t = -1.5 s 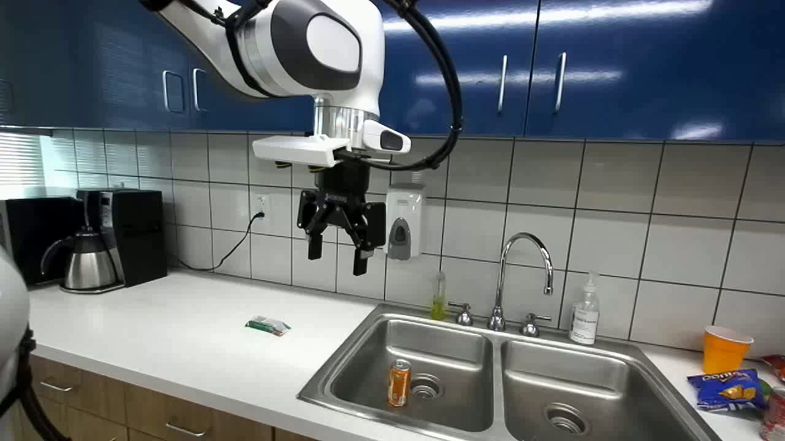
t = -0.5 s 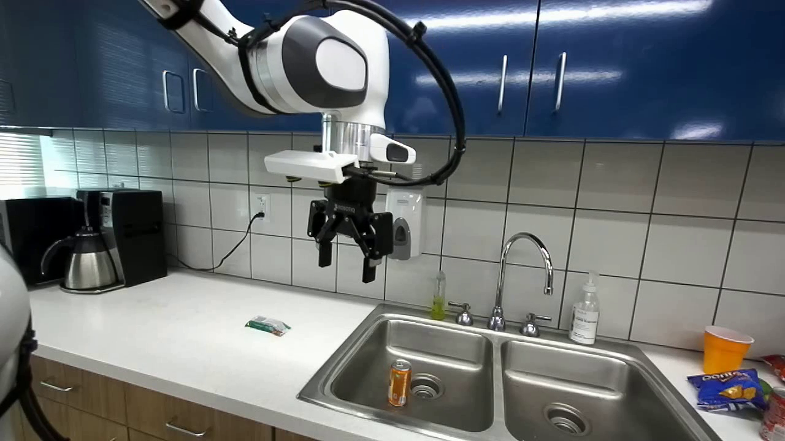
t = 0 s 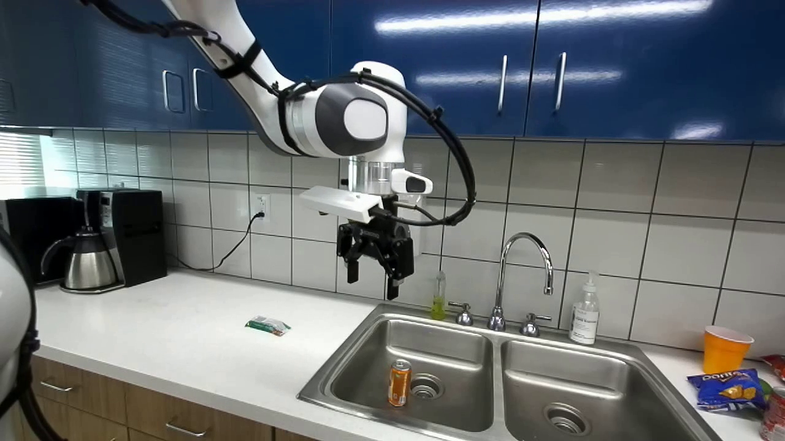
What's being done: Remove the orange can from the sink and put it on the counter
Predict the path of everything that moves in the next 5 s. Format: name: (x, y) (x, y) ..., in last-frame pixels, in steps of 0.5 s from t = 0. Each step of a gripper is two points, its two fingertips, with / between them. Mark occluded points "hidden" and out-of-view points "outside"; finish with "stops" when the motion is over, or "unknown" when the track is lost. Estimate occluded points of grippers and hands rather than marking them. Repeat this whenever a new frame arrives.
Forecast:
gripper: (394, 298)/(355, 284) (412, 332)/(376, 318) (417, 350)/(384, 336) (420, 368)/(388, 355) (416, 377)/(386, 365) (414, 378)/(385, 367) (413, 379)/(385, 368) (414, 377)/(387, 367) (411, 379)/(392, 372) (411, 379)/(393, 372) (415, 372)/(397, 366)

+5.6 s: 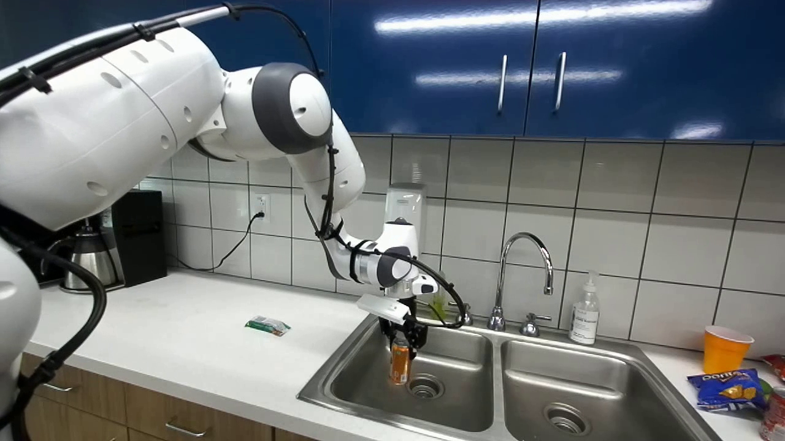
orange can: (400, 361) (387, 356) (373, 351) (356, 344) (329, 345) (305, 349) (288, 351) (283, 361) stops
gripper: (413, 358)/(395, 351) (405, 351)/(385, 344) (390, 347)/(369, 340) (373, 336)/(351, 330) (345, 339)/(322, 334) (317, 342)/(293, 337) (302, 344)/(278, 340) (298, 354)/(274, 350) (299, 354)/(273, 350) (304, 355)/(268, 350) (305, 349)/(269, 343)

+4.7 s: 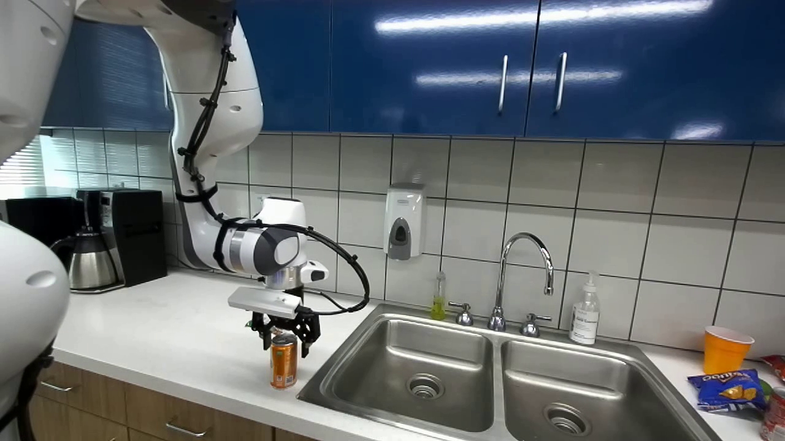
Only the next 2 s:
gripper: (305, 354)/(268, 348) (305, 347)/(269, 342) (303, 337)/(267, 332) (300, 322)/(263, 318) (296, 312)/(257, 308)

